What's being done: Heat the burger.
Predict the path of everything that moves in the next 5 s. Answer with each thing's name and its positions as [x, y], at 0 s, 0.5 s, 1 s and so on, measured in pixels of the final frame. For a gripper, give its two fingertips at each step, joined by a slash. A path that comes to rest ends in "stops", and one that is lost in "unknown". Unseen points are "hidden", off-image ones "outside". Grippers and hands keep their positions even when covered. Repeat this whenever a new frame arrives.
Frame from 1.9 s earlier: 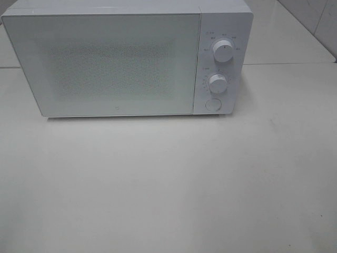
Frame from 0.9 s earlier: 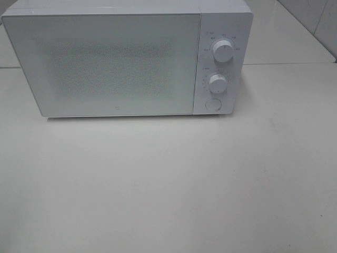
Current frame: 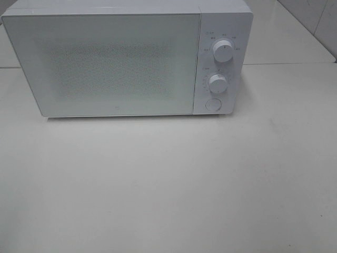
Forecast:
black robot gripper: outside outside outside [308, 79]/[313, 79] [268, 94]/[273, 94] [234, 112]/[239, 112] [218, 123]/[222, 123] [216, 119]/[219, 121] [216, 114]/[218, 117] [217, 110]/[218, 113] [216, 106]/[216, 110]

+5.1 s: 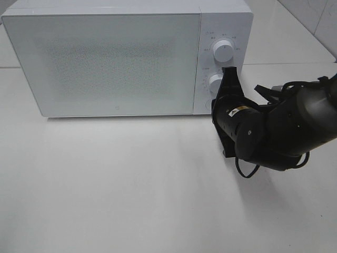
white microwave door: [107, 65] [107, 65] [107, 65] [107, 66] [107, 66] [107, 66] [101, 84] [69, 116] [36, 132] [33, 133] [33, 133]

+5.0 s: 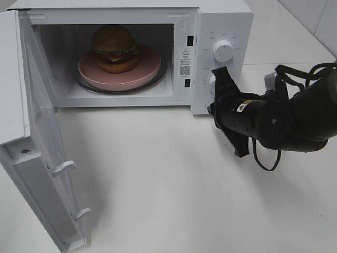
black robot gripper: [210, 107]/[211, 111] [207, 114]/[211, 118] [216, 135]/[232, 136] [223, 151]/[245, 141] [222, 150]/[232, 121] [220, 150]/[219, 102] [196, 142]/[191, 93] [169, 121]/[165, 78] [149, 109]/[146, 70] [133, 104]/[130, 68] [124, 99]/[121, 65]

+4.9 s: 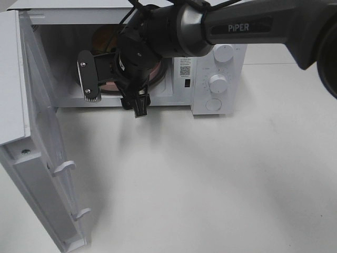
pink plate: [120, 67] [120, 67] [120, 67] [123, 67] [124, 67] [126, 69] [128, 71] [127, 74] [124, 77] [134, 84] [153, 94]
burger: [115, 49] [115, 49] [115, 49] [119, 48] [120, 48] [121, 49] [123, 51] [120, 52] [117, 55] [127, 59] [145, 66]
black robot gripper: [124, 101]/[122, 66] [123, 96]/[121, 64] [119, 94]/[117, 64] [121, 85]/[120, 75] [122, 83]/[121, 77] [125, 84]/[125, 79] [132, 87]/[132, 82] [139, 91]/[138, 86] [145, 95]/[144, 89] [162, 102]/[161, 96] [187, 112]/[185, 106]

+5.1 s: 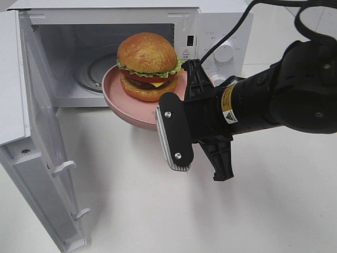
pink plate: [157, 95] [183, 100] [224, 115] [262, 118] [302, 110] [332, 121] [336, 142] [336, 157] [336, 170] [336, 179] [336, 183]
burger: [148, 67] [173, 69] [211, 83] [253, 87] [303, 82] [336, 94] hidden hidden hidden hidden hidden
black robot gripper: [192, 114]/[190, 108] [225, 120]/[223, 113] [271, 136]/[269, 129] [304, 141]/[303, 134] [335, 135]/[335, 128] [336, 148]/[336, 142] outside outside [336, 188]/[336, 183] [336, 198]/[336, 193] [333, 205]/[336, 197]

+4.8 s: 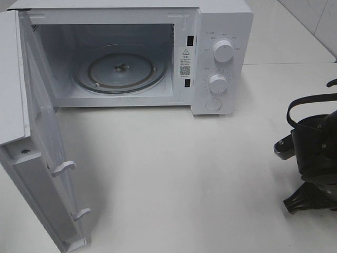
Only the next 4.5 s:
black robot gripper: [336, 202]/[336, 198] [328, 208]/[336, 196] [318, 184]/[336, 173] [307, 160]/[336, 150] outside outside outside outside outside outside

